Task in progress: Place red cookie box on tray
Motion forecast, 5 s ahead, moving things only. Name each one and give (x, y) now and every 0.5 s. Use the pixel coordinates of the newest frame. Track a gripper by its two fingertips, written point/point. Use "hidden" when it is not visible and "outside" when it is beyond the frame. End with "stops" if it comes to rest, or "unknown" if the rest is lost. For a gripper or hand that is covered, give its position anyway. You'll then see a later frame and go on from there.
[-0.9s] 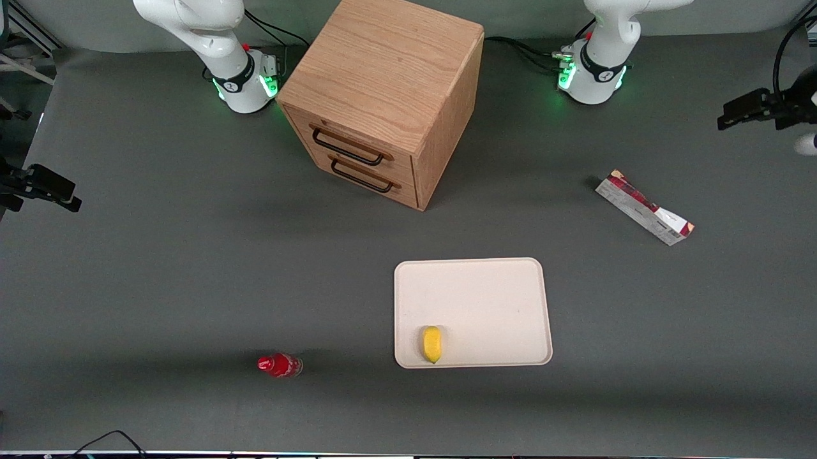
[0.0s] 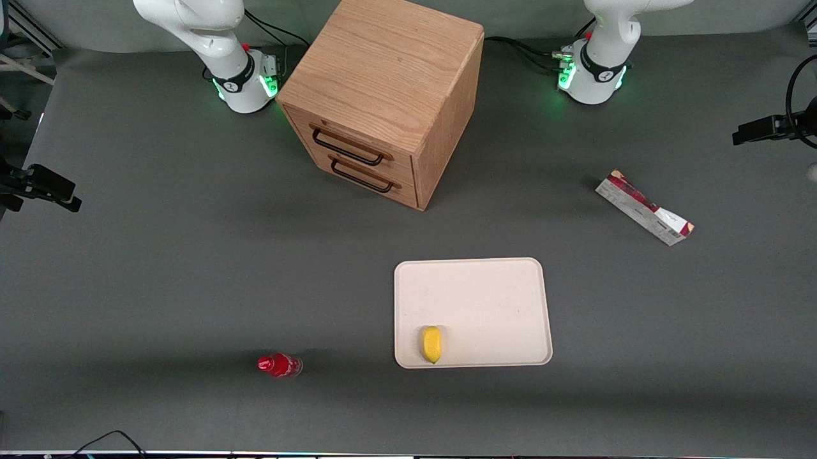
red cookie box: (645, 208) (645, 208) (645, 208) (645, 208) (649, 206) (662, 210) (671, 227) (568, 250) (549, 272) (531, 293) (534, 300)
gripper: (735, 140)/(787, 135) (699, 169)/(741, 162) (657, 202)/(690, 189) (646, 223)/(675, 209) (647, 221)/(659, 215) (661, 225)/(666, 223) (672, 245)/(678, 242) (566, 267)/(573, 265) (527, 289)/(533, 288) (531, 308)/(536, 307) (528, 317)/(542, 314)

